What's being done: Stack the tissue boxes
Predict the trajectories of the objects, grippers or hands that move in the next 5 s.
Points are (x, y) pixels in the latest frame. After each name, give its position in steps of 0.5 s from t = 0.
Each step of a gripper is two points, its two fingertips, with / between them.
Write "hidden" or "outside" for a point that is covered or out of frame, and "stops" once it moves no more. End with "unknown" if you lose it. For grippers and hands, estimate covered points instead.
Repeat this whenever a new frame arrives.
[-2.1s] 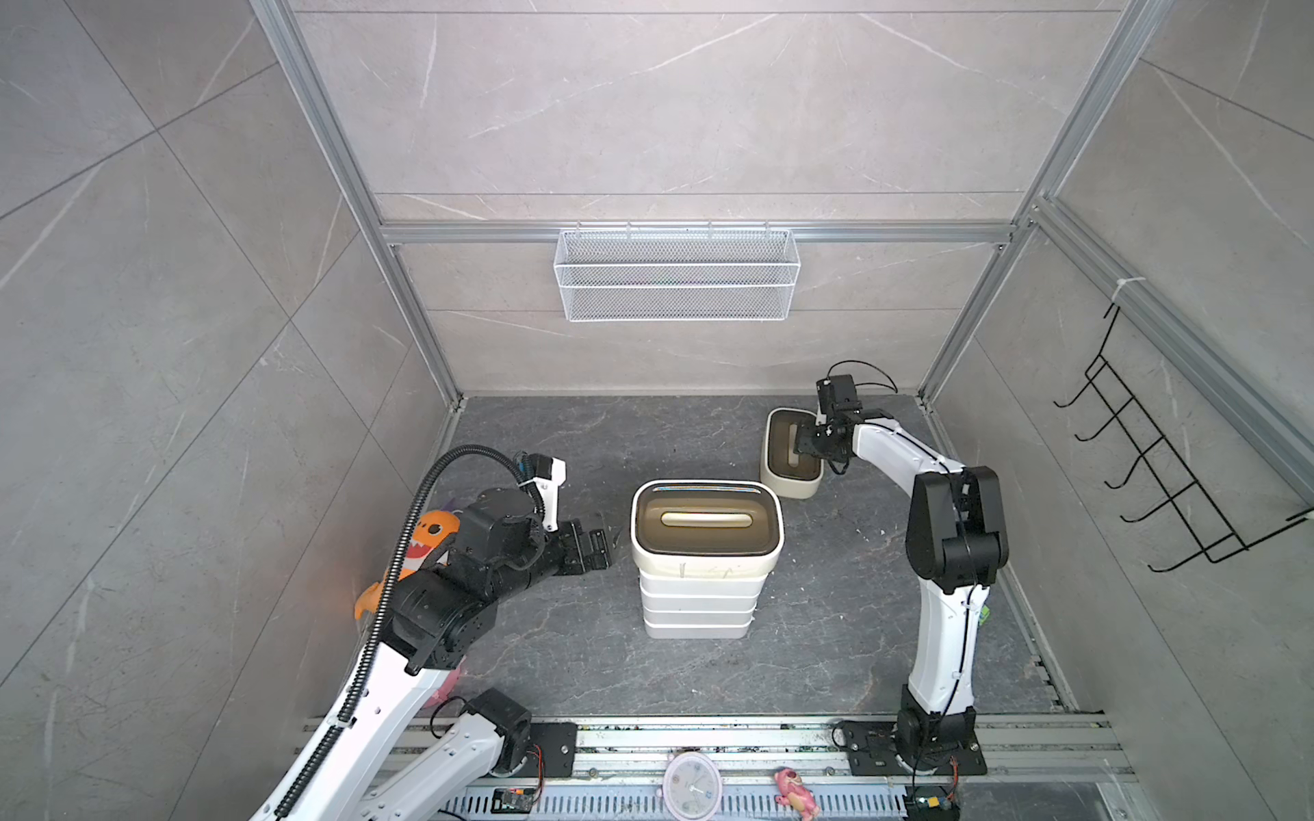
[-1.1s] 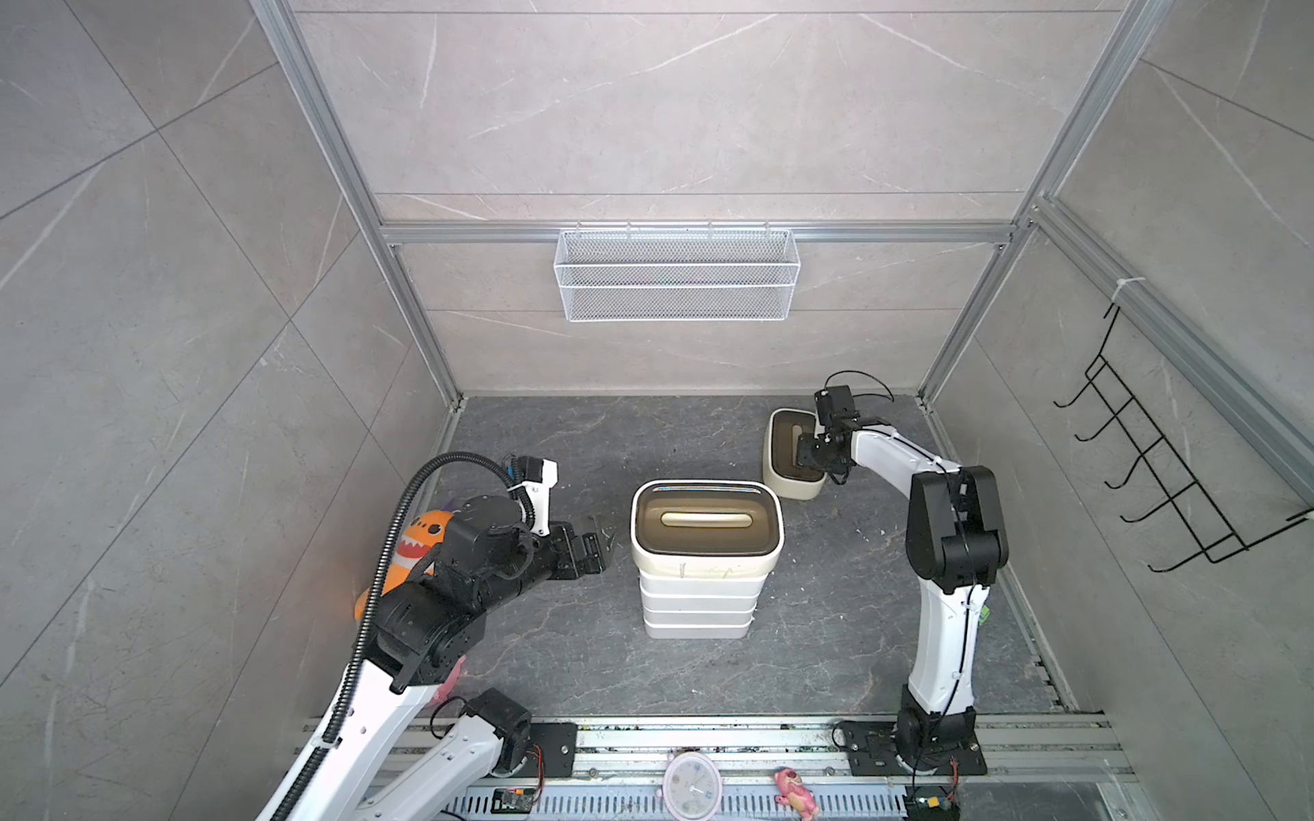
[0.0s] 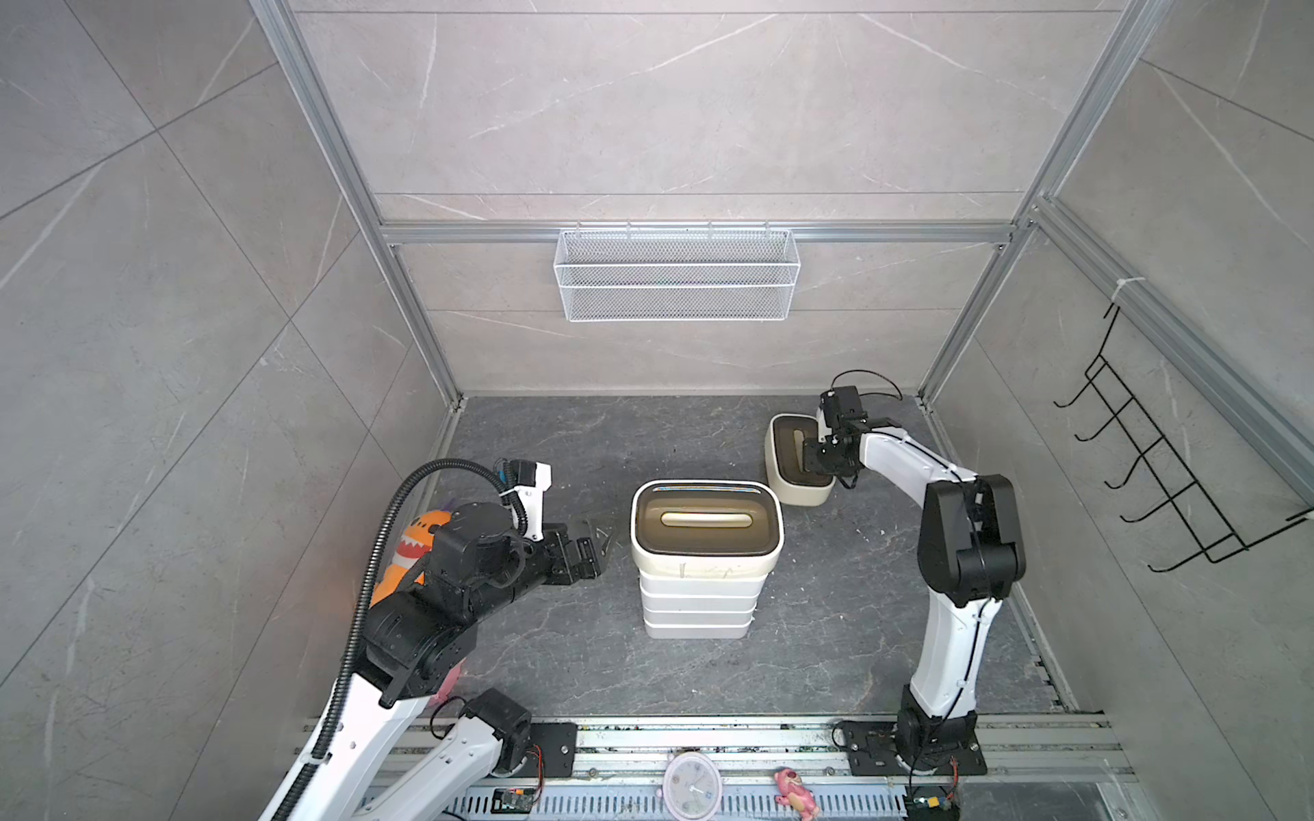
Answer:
cream tissue box with brown lid: (799, 460) (817, 455) (829, 446) (814, 432) (776, 434) (752, 449) (731, 467) (726, 477) (723, 489) (719, 496) (714, 502)
robot's left gripper: (568, 528)/(619, 525) (564, 534)/(613, 535) (562, 539)/(607, 548) (563, 537)/(607, 549) (569, 534)/(610, 543) stops
robot's right gripper: (805, 463)/(829, 464) (825, 454)/(851, 454) (836, 464)/(864, 460) (826, 437)/(853, 426) (788, 433)/(809, 412) (763, 446)/(778, 419) (739, 467)/(749, 436) (741, 472)/(747, 438) (735, 486)/(737, 452) (730, 492)/(732, 458) (726, 495)/(728, 461)

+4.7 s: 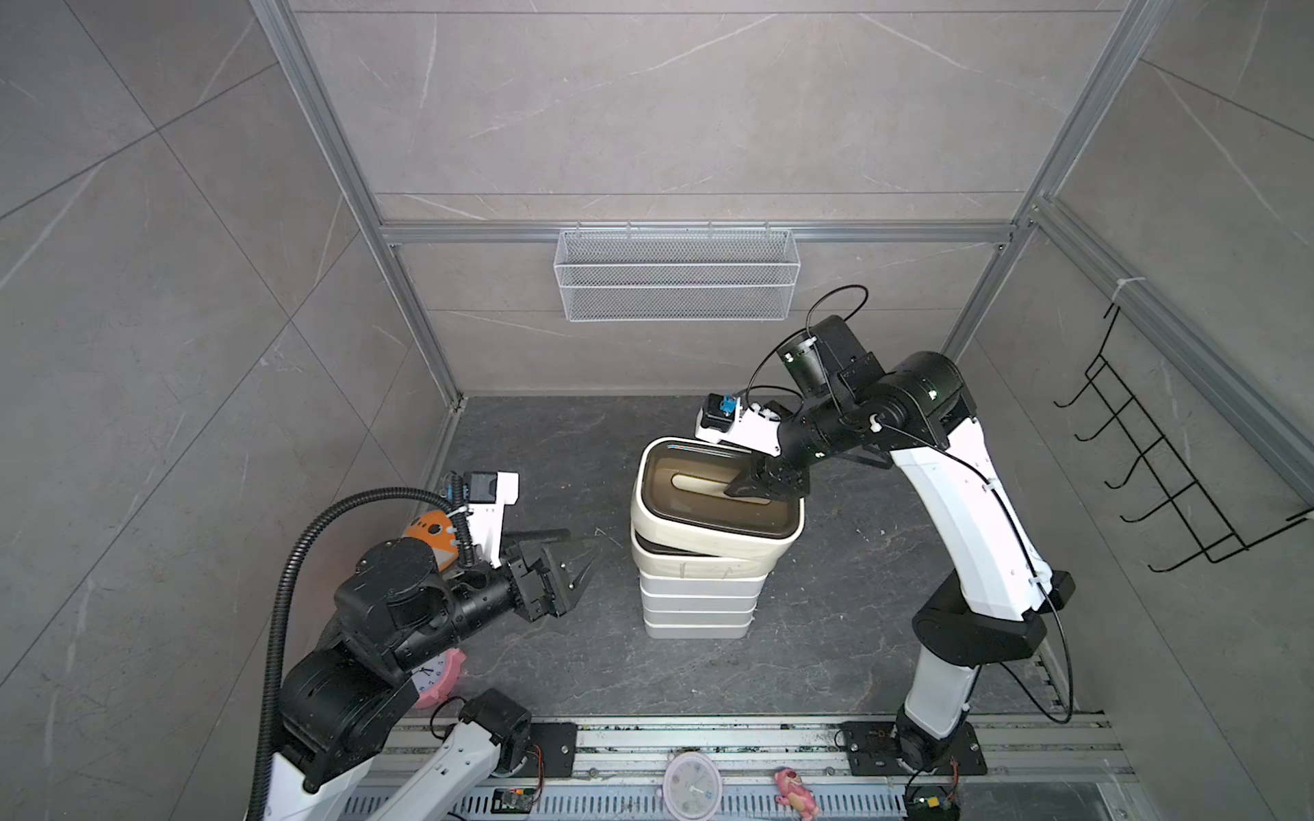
robot's left gripper: (573, 532)/(612, 540) (574, 531)/(612, 539) (581, 535)/(619, 541) (583, 536)/(620, 542) (584, 536)/(621, 541) (589, 534)/(625, 540) (592, 520)/(629, 528) (584, 500)/(629, 506) (593, 487)/(638, 490) stops
robot's right gripper: (729, 493)/(731, 459) (722, 497)/(724, 463) (717, 498)/(719, 464) (714, 499)/(716, 464) (705, 493)/(710, 449) (705, 485)/(713, 432) (719, 449)/(746, 396) (818, 506)/(862, 477) (769, 555)/(812, 520) (754, 554)/(798, 519) (752, 549)/(799, 515)

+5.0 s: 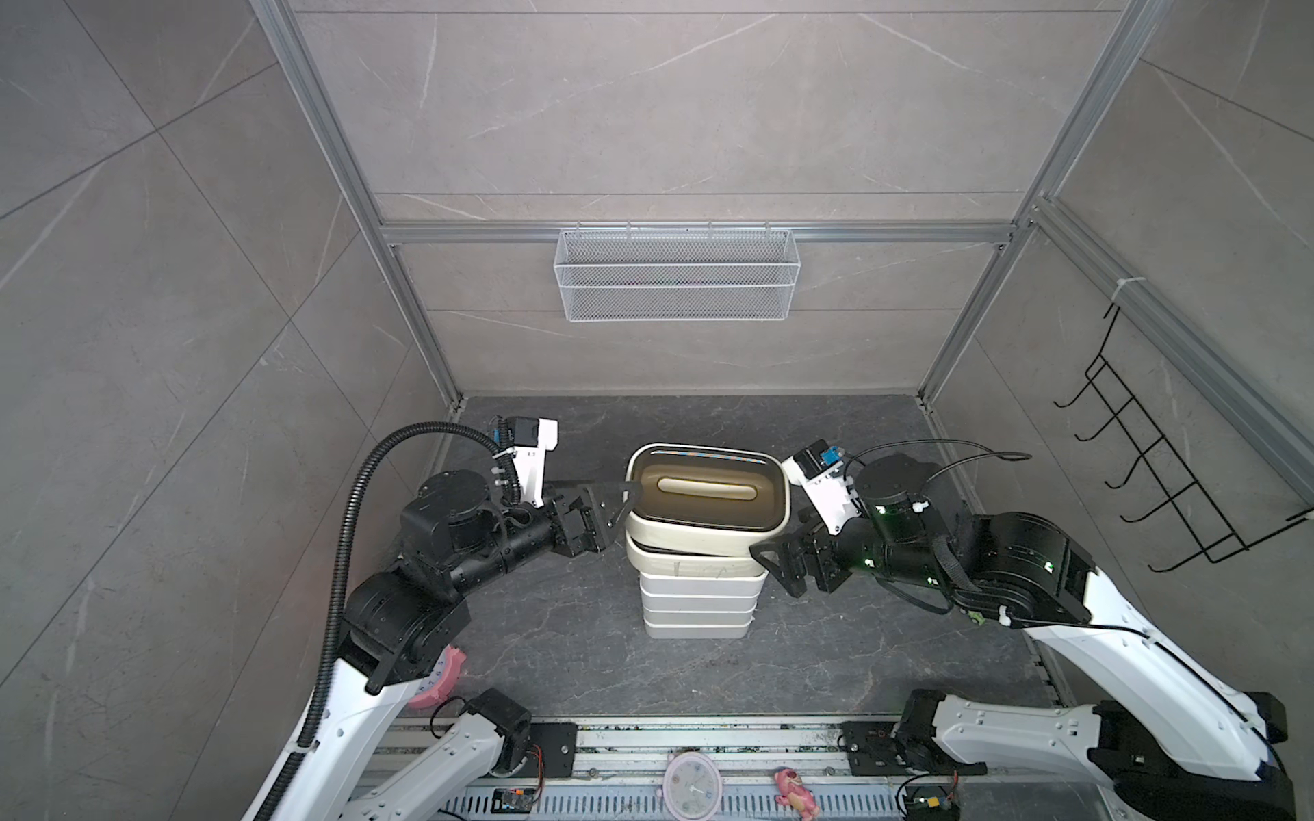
robot's left gripper: (597, 485)/(640, 488) (597, 485)/(640, 489) (599, 487)/(641, 492) (596, 490)/(638, 495) (551, 507)/(604, 509) (502, 538)/(562, 523) (467, 562)/(514, 531) (482, 536)/(533, 523) (490, 522)/(541, 514) stops
robot's right gripper: (753, 549)/(799, 515) (753, 547)/(800, 512) (754, 550)/(800, 514) (780, 549)/(828, 510) (812, 541)/(868, 514) (817, 518)/(872, 521) (839, 521)/(884, 539) (841, 509)/(889, 518) (829, 504)/(878, 505) stops

